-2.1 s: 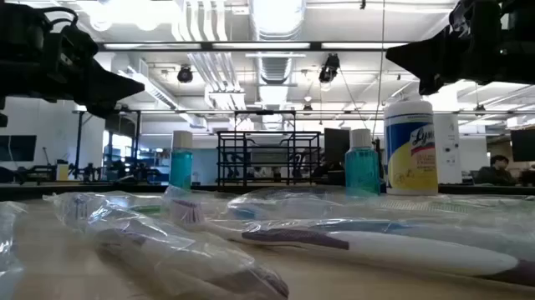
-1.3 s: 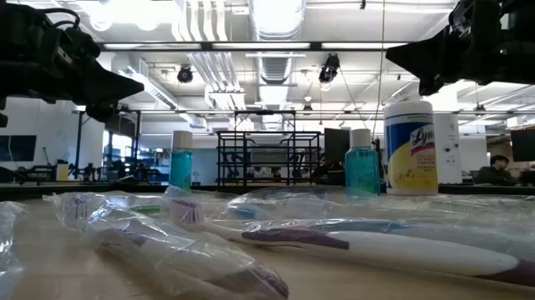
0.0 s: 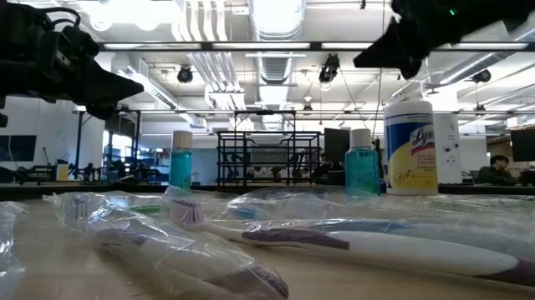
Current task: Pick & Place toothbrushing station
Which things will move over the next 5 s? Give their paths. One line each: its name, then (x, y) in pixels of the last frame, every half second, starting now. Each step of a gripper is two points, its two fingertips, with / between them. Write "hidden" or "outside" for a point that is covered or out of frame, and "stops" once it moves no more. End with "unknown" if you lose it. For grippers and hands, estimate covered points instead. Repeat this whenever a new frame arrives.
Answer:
blue mouthwash bottle: (362, 164) (362, 164) (362, 164) (362, 164) (362, 164) (362, 164) (362, 164) (353, 144) (349, 94) (368, 45) (391, 45)
robot's right gripper: (352, 62)/(353, 64) (354, 32)/(353, 38) (348, 53)/(341, 64) (354, 108)/(348, 116) (364, 131)/(358, 138) (362, 136)/(357, 142) (359, 141)/(355, 146) (356, 139)/(354, 141) (347, 49)/(344, 56) (383, 9)/(378, 19) (415, 29)/(410, 37)

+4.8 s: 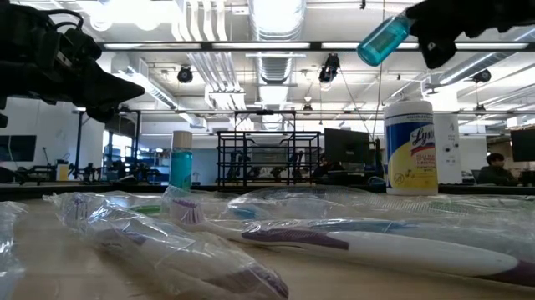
blue mouthwash bottle: (387, 38) (398, 55) (397, 60) (359, 46) (297, 65) (269, 85) (265, 102) (265, 115) (267, 134) (265, 150) (260, 152)
robot's left gripper: (138, 97)/(137, 96) (139, 97)/(138, 96) (139, 98)/(138, 97) (139, 98)/(138, 97) (139, 98)/(138, 97) (139, 99)/(138, 98) (139, 100)/(138, 99) (140, 103)/(139, 102) (140, 105)/(139, 104) stops
robot's right gripper: (405, 17)/(400, 26) (424, 41)/(418, 49) (421, 40)/(415, 48) (369, 15)/(368, 22) (290, 12)/(290, 18) (267, 68)/(268, 72) (268, 76)/(269, 79) (267, 100)/(268, 103) (266, 106)/(267, 109) (262, 123)/(263, 125) (256, 132)/(257, 135)

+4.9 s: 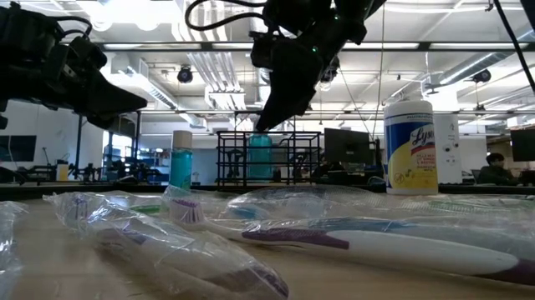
blue mouthwash bottle: (261, 152) (256, 152) (262, 163) (259, 163) (257, 164) (256, 165) (256, 165) (256, 165) stops
robot's right gripper: (257, 129)/(258, 132) (255, 132)/(256, 134) (259, 136)/(259, 137) (255, 135)/(255, 137) (256, 144)/(256, 146) (248, 147)/(249, 149) (250, 148)/(252, 151) (251, 147)/(252, 152) (252, 140)/(253, 145) stops

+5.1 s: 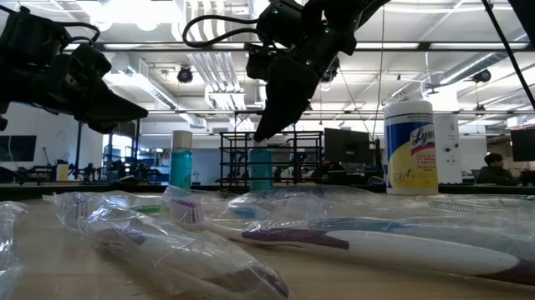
robot's left gripper: (141, 118)/(140, 118) (141, 118)/(140, 118) (141, 118)/(140, 118) (141, 119)/(140, 118) (141, 119)/(140, 118) (141, 119)/(140, 118) (141, 119)/(140, 118) (141, 118)/(140, 117) (141, 121)/(140, 120) (141, 124)/(140, 123) (145, 94)/(144, 93)
robot's right gripper: (255, 138)/(256, 141) (254, 137)/(255, 140) (258, 141)/(259, 142) (259, 136)/(259, 139) (259, 129)/(260, 131) (266, 58)/(267, 64) outside outside (425, 26)/(424, 26) (416, 57)/(415, 57) (414, 60)/(414, 60)

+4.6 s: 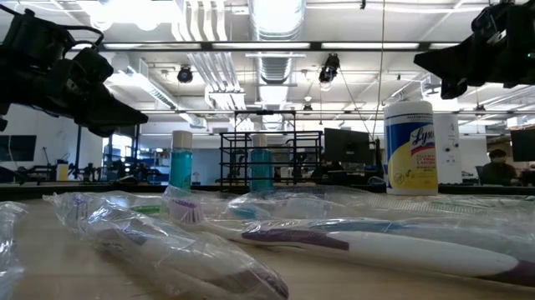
robot's left gripper: (141, 124)/(140, 123) (148, 72)/(148, 71) (161, 54)/(161, 54) (176, 56)/(170, 51) (192, 73)/(183, 60) (179, 66)/(175, 54) (186, 78)/(191, 70) (178, 95)/(190, 83) (174, 124)/(185, 116) (176, 135)/(188, 128) (182, 140)/(193, 134)

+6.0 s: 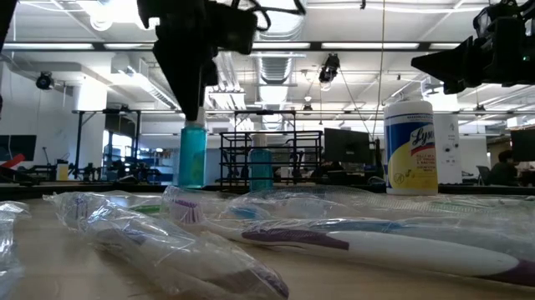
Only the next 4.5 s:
blue mouthwash bottle: (193, 149) (187, 157) (180, 165) (178, 167) (178, 167) (178, 167) (178, 167) (180, 160) (188, 126) (185, 90)
robot's left gripper: (196, 117)/(193, 113) (189, 126)/(180, 124) (188, 138)/(178, 136) (191, 135)/(177, 131) (182, 122)/(187, 112) (175, 140)/(183, 133) (180, 140)/(186, 135) (182, 139)/(184, 137) (196, 93)/(192, 92) (167, 67)/(163, 63)

